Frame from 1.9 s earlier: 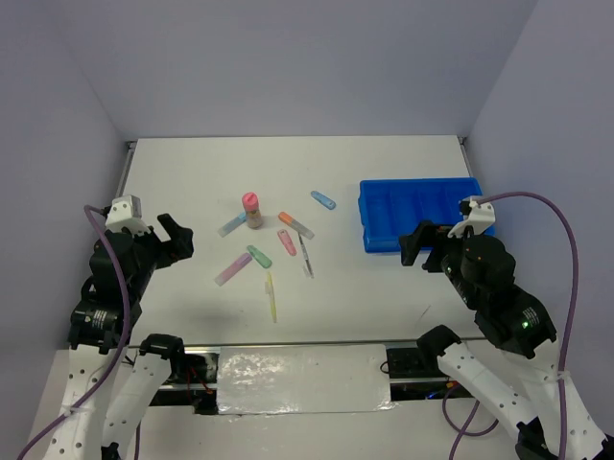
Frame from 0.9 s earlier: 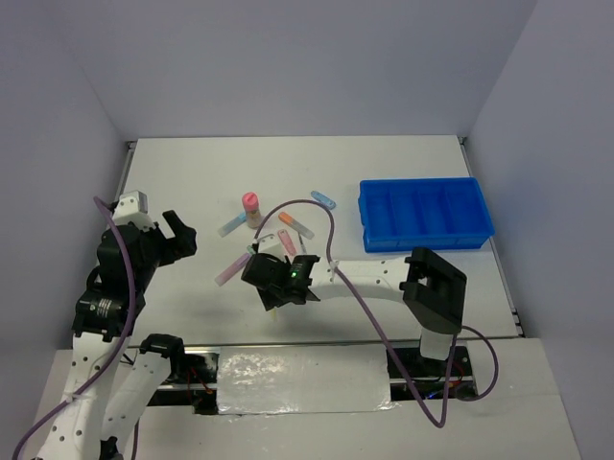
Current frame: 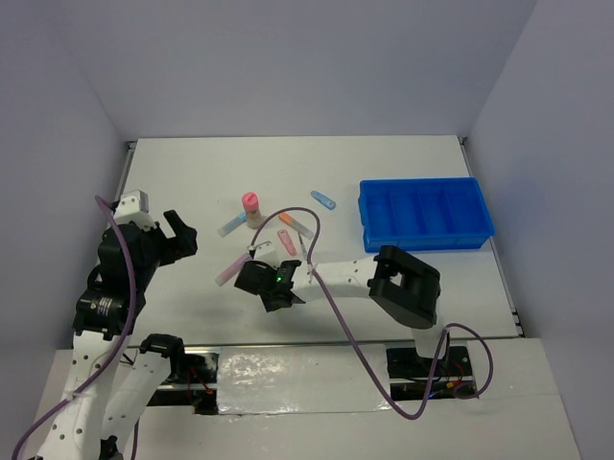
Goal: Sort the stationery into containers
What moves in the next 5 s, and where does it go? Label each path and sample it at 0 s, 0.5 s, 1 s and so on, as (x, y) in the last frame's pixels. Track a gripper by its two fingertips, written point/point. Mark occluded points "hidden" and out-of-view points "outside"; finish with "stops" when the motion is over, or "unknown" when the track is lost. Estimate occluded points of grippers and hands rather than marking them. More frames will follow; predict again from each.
yellow pen: hidden hidden (283, 279) (285, 280) (304, 287) (336, 281) (347, 282) (349, 283) (348, 283) (337, 286) (309, 283)
clear pen cap: hidden (268, 287) hidden (268, 287) (268, 287) (268, 287) hidden hidden hidden hidden (288, 225)
robot's left gripper: (160, 238)/(194, 229) (160, 238)/(194, 230) (161, 238)/(194, 230) (161, 238)/(195, 230) (170, 240)/(203, 230) (247, 278)/(277, 273) (253, 285)/(275, 280) (258, 285)/(272, 282) (265, 286)/(269, 285) (267, 284)/(270, 283) (282, 225)/(285, 225)
robot's right gripper: (273, 301)/(280, 298) (278, 291)/(285, 288) (278, 285)/(286, 282) (279, 280)/(280, 280) (302, 284)/(303, 284) (332, 276)/(334, 275) (344, 278)/(346, 278) (344, 278)/(346, 278) (343, 278)/(344, 278) (336, 284)/(337, 283) (297, 291)/(298, 290)

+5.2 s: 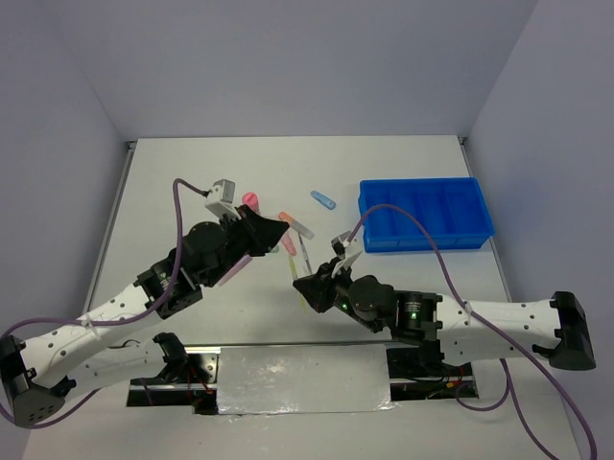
yellow pen: (296, 282) (297, 275) (297, 271) (296, 271) (296, 266) (295, 258) (294, 254) (294, 250) (296, 252) (300, 259) (302, 261)
clear pen cap: (288, 225) (292, 229) (293, 229) (293, 230) (293, 232) (293, 226) (293, 224) (290, 222) (291, 226) (297, 236) (297, 238)
robot's left gripper: (284, 223)/(286, 223) (288, 227)/(291, 227) (289, 227)/(291, 227) (289, 229)/(291, 229) (290, 231)/(292, 231) (291, 227)/(293, 227) (290, 222)/(293, 222) (296, 231)/(303, 234) (304, 237)/(306, 238) (309, 246)/(310, 248) (301, 232)/(313, 251)
robot's right gripper: (295, 281)/(296, 280) (295, 268)/(297, 268) (295, 268)/(296, 267) (295, 267)/(297, 267) (295, 264)/(296, 263) (295, 253)/(296, 253) (292, 248)/(293, 247) (292, 244)/(293, 244) (286, 251)/(291, 247) (286, 259)/(288, 257) (289, 263)/(290, 261)

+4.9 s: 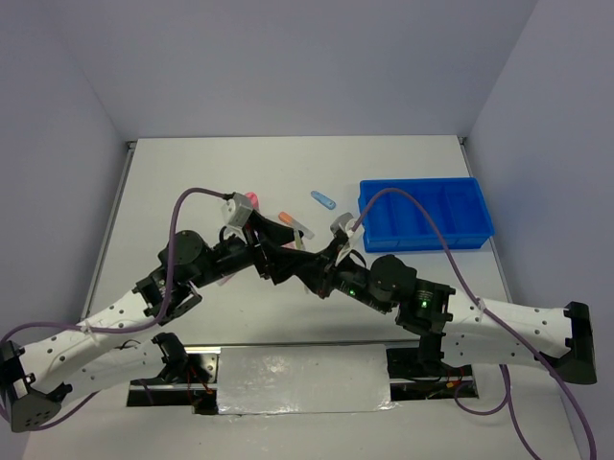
yellow pen: (302, 261) (302, 261) (298, 263) (298, 263) (297, 243) (298, 233) (331, 221) (377, 208) (383, 215) (389, 220) (389, 220)
clear pen cap: (297, 238) (297, 238) (294, 239) hidden hidden (290, 206) hidden hidden hidden hidden (387, 209)
robot's left gripper: (302, 233)/(314, 255) (298, 230)/(307, 244) (298, 229)/(307, 241) (301, 234)/(303, 236) (297, 216)/(299, 217) (281, 207)/(289, 213) (132, 175)/(160, 158) (195, 240)/(232, 241) (205, 240)/(242, 243) (210, 243)/(246, 243) (216, 252)/(251, 250)
robot's right gripper: (289, 263)/(290, 261) (288, 264)/(289, 262) (285, 266)/(286, 264) (284, 267)/(286, 265) (282, 244)/(283, 243) (277, 237)/(278, 236) (350, 208)/(352, 208) (381, 203)/(383, 203) (370, 210)/(392, 210) (334, 212)/(357, 208) (308, 257)/(317, 254)

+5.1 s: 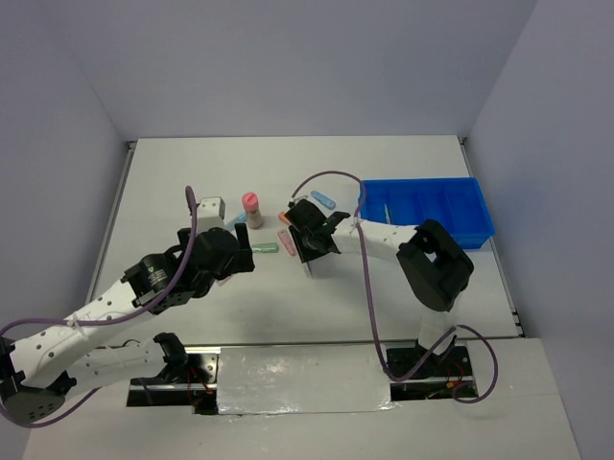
dark blue pen: (305, 255) (305, 255) (307, 254) (325, 225) (366, 239) (375, 249) (370, 249) (351, 254) (320, 280) (295, 275) (292, 273)
clear pen cap: (306, 271) (306, 271) (306, 271) (306, 271) (306, 271) (306, 271) (306, 271) hidden hidden (280, 229) (283, 230)
robot's left gripper: (214, 253)/(249, 250) (210, 258)/(245, 256) (210, 258)/(246, 256) (230, 259)/(265, 256) (285, 263)/(313, 256) (297, 274)/(316, 269) (302, 271)/(306, 270) (293, 274)/(295, 274) (277, 230)/(279, 229) stops
robot's right gripper: (304, 257)/(313, 253) (300, 253)/(309, 250) (305, 253)/(306, 252) (314, 228)/(316, 227) (369, 238)/(371, 238) (374, 245)/(375, 245) (369, 245)/(371, 244) (352, 252)/(353, 252) (317, 279)/(318, 279) (291, 272)/(292, 271) (290, 271)/(291, 270)

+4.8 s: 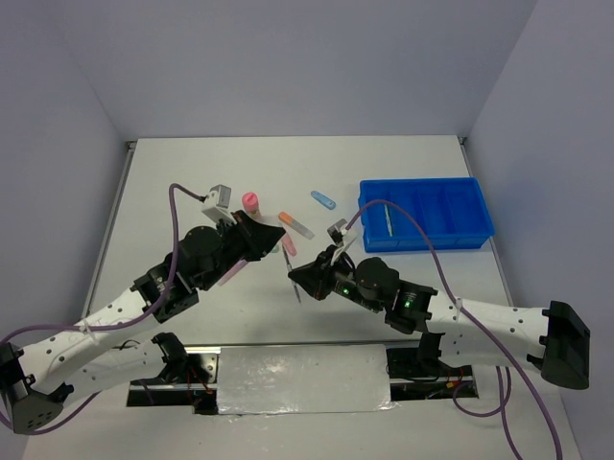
dark blue pen: (292, 274) (293, 271) (293, 270) (293, 269) (292, 266) (292, 259) (290, 253) (293, 260) (297, 264) stops
clear pen cap: (282, 230) (283, 230) (284, 230) (284, 230) (284, 230) (285, 230) (282, 228) (289, 236) (294, 241) (296, 241) hidden
robot's left gripper: (280, 229)/(282, 229) (281, 230)/(283, 230) (282, 230)/(284, 229) (282, 230)/(284, 229) (282, 230)/(284, 230) (284, 231)/(286, 231) (288, 235)/(290, 236) (295, 245)/(297, 247) (293, 239)/(304, 255) (293, 231)/(299, 238) (297, 237)/(299, 238)
robot's right gripper: (289, 272)/(291, 271) (291, 270)/(292, 269) (291, 267)/(292, 266) (291, 266)/(292, 266) (290, 264)/(292, 263) (290, 255)/(291, 255) (288, 250)/(289, 249) (281, 258)/(284, 255) (287, 263)/(288, 262) stops

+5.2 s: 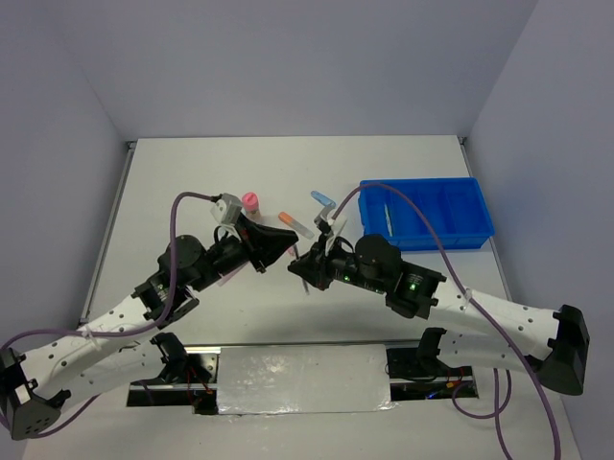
dark blue pen: (300, 264) (298, 255) (324, 212) (378, 203) (382, 211) (380, 214) hidden (380, 214) stops
pink correction tape: (287, 242) (287, 242) (287, 242) (287, 242) (287, 242) (287, 242) (287, 242) (287, 242) (291, 240) (344, 202) (407, 199)
clear pen cap: hidden hidden (323, 187) hidden hidden hidden hidden (378, 204) (378, 204) hidden (378, 204)
robot's left gripper: (296, 236)/(297, 238) (292, 226)/(293, 228) (256, 222)/(286, 224) (192, 233)/(230, 232) (180, 247)/(219, 247) (177, 249)/(216, 248) (151, 253)/(190, 243) (172, 246)/(210, 242) (176, 245)/(214, 243) (177, 245)/(214, 243) (181, 244)/(218, 243)
robot's right gripper: (289, 263)/(290, 262) (288, 252)/(289, 251) (314, 210)/(316, 209) (381, 193)/(383, 193) (377, 207)/(385, 207) (369, 203)/(389, 203) (288, 229)/(302, 221) (280, 242)/(294, 235) (284, 246)/(290, 243) (343, 197)/(351, 196) (405, 204)/(413, 204)

